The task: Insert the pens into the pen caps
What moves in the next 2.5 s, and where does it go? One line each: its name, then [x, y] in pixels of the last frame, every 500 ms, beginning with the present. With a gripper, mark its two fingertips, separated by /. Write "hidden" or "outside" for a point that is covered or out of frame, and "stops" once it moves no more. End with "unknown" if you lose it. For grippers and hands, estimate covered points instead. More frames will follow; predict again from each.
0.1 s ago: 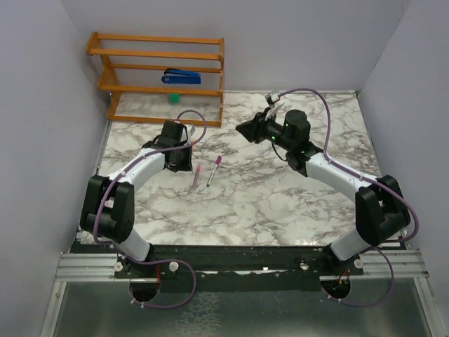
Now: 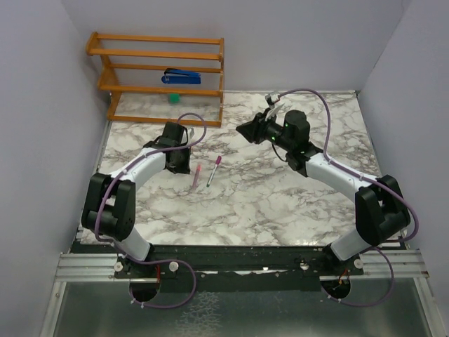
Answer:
robot's left gripper: [187, 172]/[189, 172] [180, 180]/[182, 180] [178, 180]/[181, 180] [180, 179]/[181, 179] [174, 162]/[192, 165] [151, 114]/[180, 118]
robot's right gripper: [237, 127]/[241, 125] [239, 126]/[243, 124] [239, 127]/[244, 125] [239, 127]/[244, 125] [239, 126]/[245, 123] [254, 111]/[262, 111]

